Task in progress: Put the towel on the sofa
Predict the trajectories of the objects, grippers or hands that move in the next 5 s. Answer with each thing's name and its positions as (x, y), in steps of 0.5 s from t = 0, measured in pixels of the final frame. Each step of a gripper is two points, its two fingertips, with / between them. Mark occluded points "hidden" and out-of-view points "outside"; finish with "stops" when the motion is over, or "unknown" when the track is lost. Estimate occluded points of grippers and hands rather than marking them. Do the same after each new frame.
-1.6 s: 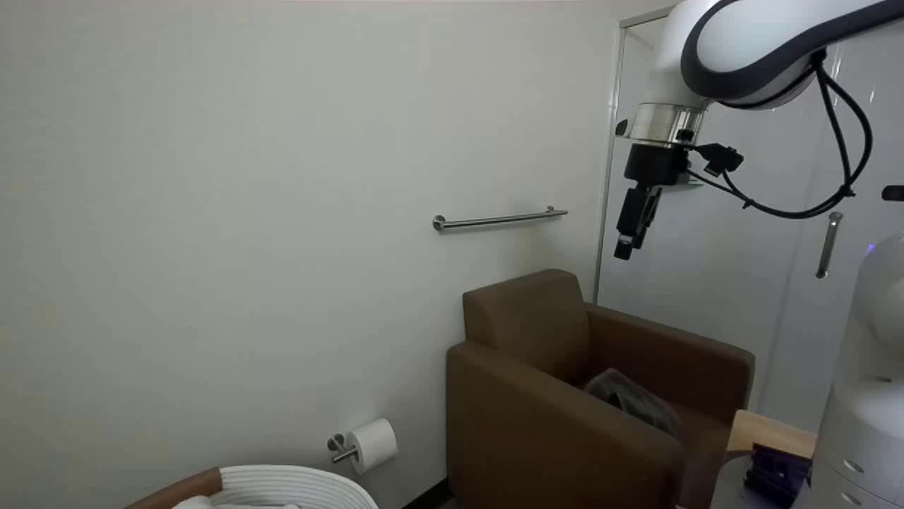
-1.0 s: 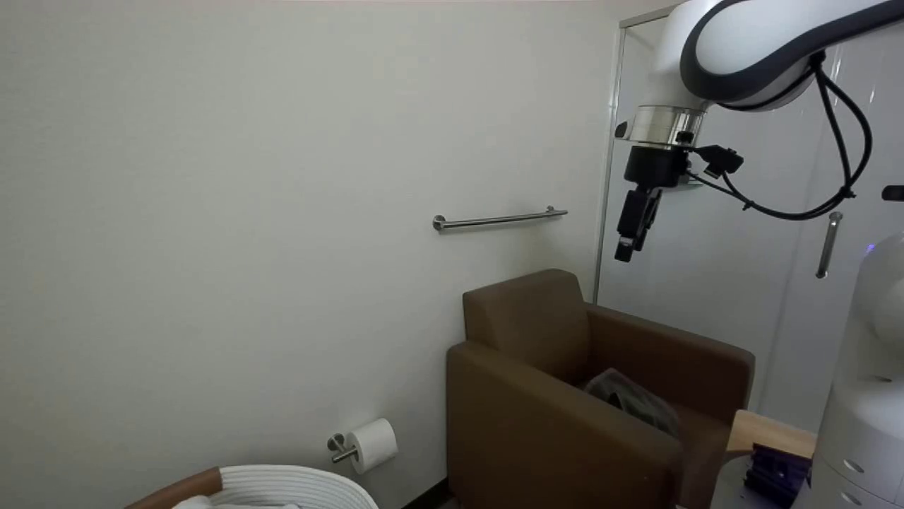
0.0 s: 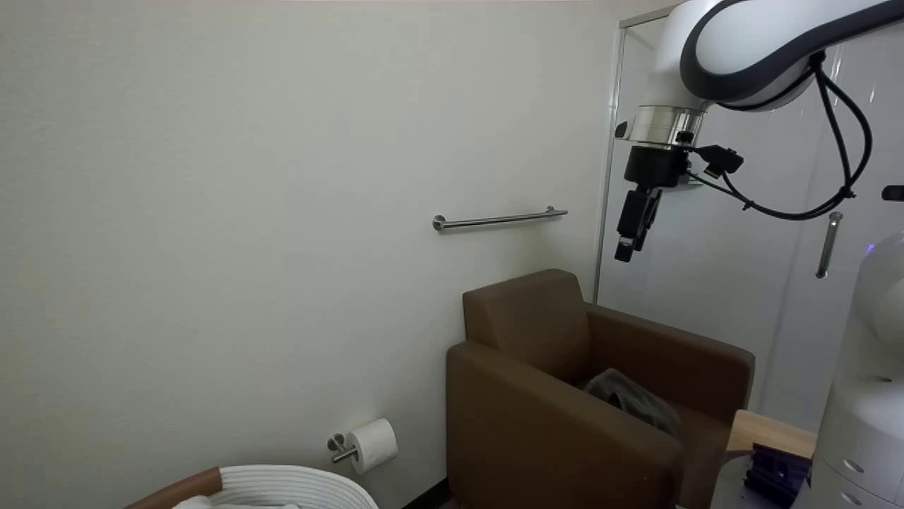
gripper: (634, 250)/(622, 261) (634, 250)/(622, 261) (611, 242)/(602, 256) (511, 243)/(493, 272) (384, 290)/(353, 325) (274, 409)/(235, 473) (229, 462)/outside (216, 503)/outside outside outside outside

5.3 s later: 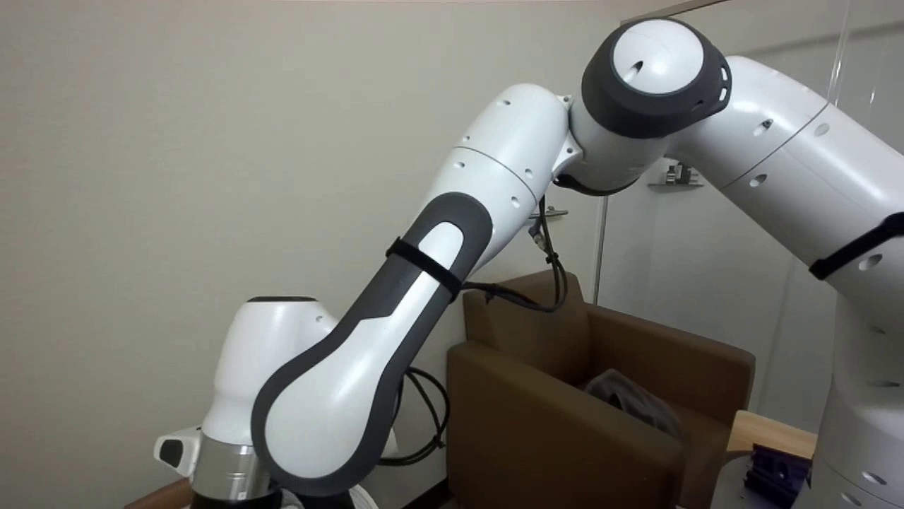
blue and white striped towel: hidden (219, 500) (289, 469) (342, 450) (357, 440) (413, 393) (523, 324) (559, 308) (531, 348) (543, 345) (582, 310)
gripper: outside outside (330, 397)/(330, 403) (365, 360)/(365, 365) (386, 361)/(385, 365) (442, 273)/(440, 276) (526, 224)/(523, 227) (555, 221)/(552, 223) (545, 240)/(542, 243) (555, 250)/(551, 252) (597, 226)/(593, 228)

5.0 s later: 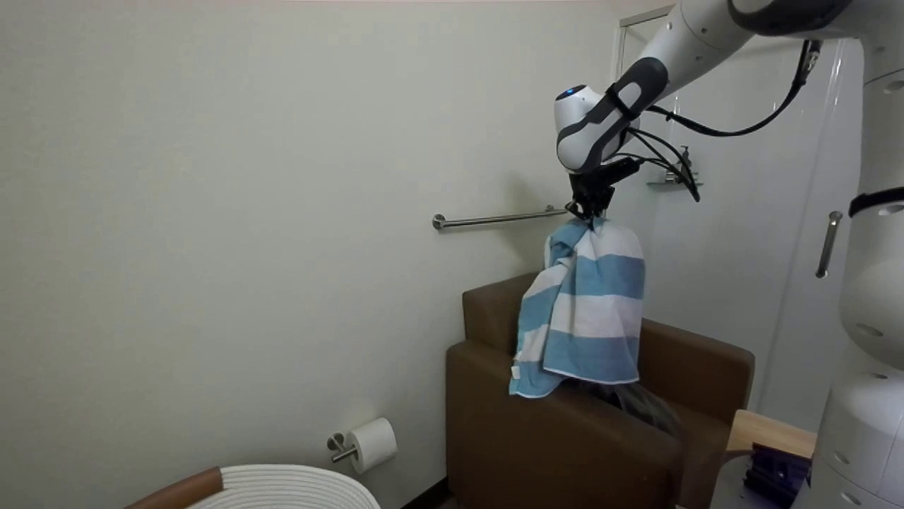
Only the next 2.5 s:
blue and white striped towel: (582, 310) (605, 297) (593, 314) (583, 356) (579, 370) (579, 370)
gripper: (597, 226)/(593, 228) (612, 219)/(608, 221) (604, 229)/(600, 231) (575, 226)/(561, 229) (567, 208)/(538, 214) (593, 216)/(564, 226)

